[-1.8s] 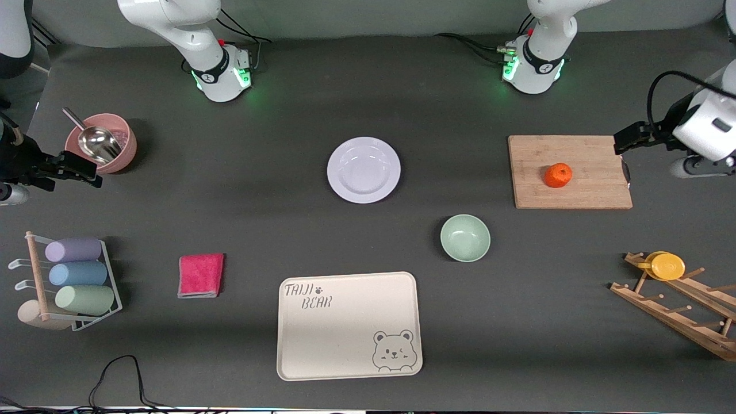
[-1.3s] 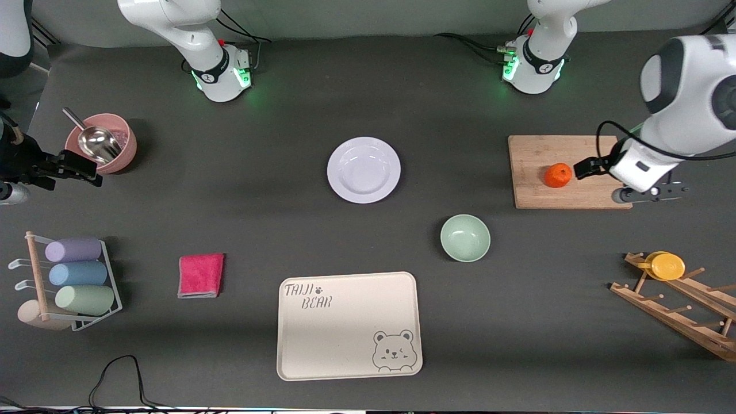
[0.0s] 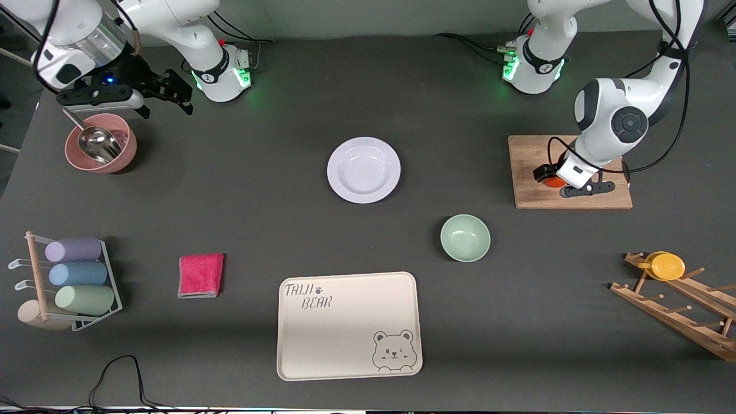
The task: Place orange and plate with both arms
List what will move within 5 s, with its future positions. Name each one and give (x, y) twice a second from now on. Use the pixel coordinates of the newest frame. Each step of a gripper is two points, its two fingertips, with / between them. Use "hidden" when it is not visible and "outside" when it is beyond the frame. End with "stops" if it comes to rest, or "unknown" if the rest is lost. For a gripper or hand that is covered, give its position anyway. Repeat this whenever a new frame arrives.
orange: (555, 177) (556, 179) (557, 179) (559, 179) (557, 174) (533, 151) (464, 142) (412, 140) (388, 143) hidden hidden
robot's left gripper: (539, 179)/(569, 175) (543, 176)/(573, 172) (550, 179)/(579, 175) (551, 179)/(573, 176) (549, 175)/(571, 172) (528, 147)/(554, 145) (457, 139)/(482, 135) (395, 137)/(419, 131) (369, 147)/(390, 139) (358, 161)/(378, 152) (353, 171)/(372, 162)
robot's right gripper: (150, 115)/(190, 112) (172, 116)/(209, 112) (194, 132)/(218, 126) (235, 140)/(247, 130) (261, 154)/(267, 141) (273, 160)/(276, 146) (274, 168)/(276, 154) (277, 167)/(278, 157) (279, 165)/(279, 159) stops

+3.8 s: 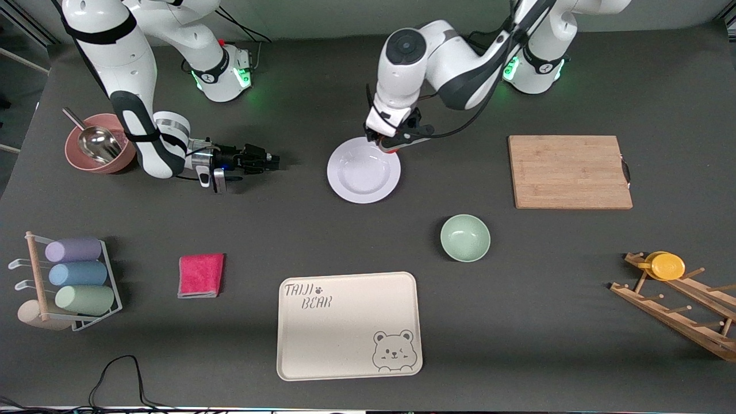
orange: (388, 143) hidden hidden hidden hidden (368, 173) (368, 173) (368, 173) (370, 176) (372, 180) (359, 211)
pale lavender plate: (363, 170) (363, 170) (363, 170) (363, 170) (363, 170) (363, 170) (363, 170) (363, 170) (365, 173) (368, 177) (354, 207)
robot's left gripper: (377, 143)/(399, 136) (360, 154)/(381, 146) (354, 167)/(373, 158) (354, 174)/(375, 164) (363, 187)/(390, 172) (402, 211)/(435, 197) (456, 222)/(494, 215) (565, 194)/(610, 195) (621, 152)/(675, 154) (637, 128)/(689, 127) (632, 128)/(683, 129)
robot's right gripper: (278, 166)/(279, 159) (279, 165)/(280, 160) (279, 168)/(280, 164) (279, 168)/(280, 164) (279, 168)/(280, 164) (295, 174)/(296, 170) (321, 177)/(323, 173) (334, 179)/(336, 175) (336, 179)/(336, 178) (337, 184)/(337, 183) (324, 175)/(323, 175)

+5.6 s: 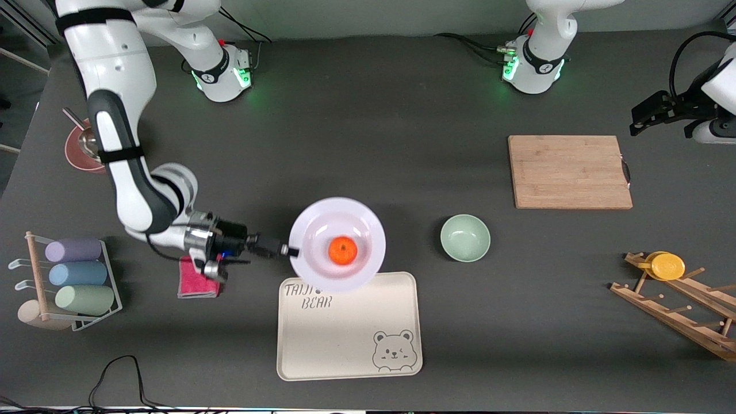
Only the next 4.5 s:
orange: (342, 250) (352, 318) (355, 332) (357, 324) stops
pale lavender plate: (337, 245) (347, 311) (351, 324) (352, 317) stops
robot's left gripper: (634, 131)/(685, 133) (637, 133)/(688, 133) (639, 135)/(690, 135) (650, 140)/(701, 138) (650, 144)/(700, 142) (650, 145)/(700, 143) (653, 147)/(703, 146) stops
robot's right gripper: (299, 256)/(299, 256) (307, 322)/(307, 322) (312, 332)/(312, 332) (318, 324)/(318, 324) (319, 324)/(319, 323) (316, 324)/(318, 323) (297, 325)/(303, 323) (221, 315)/(238, 305) (103, 273)/(139, 254) (45, 207)/(89, 195)

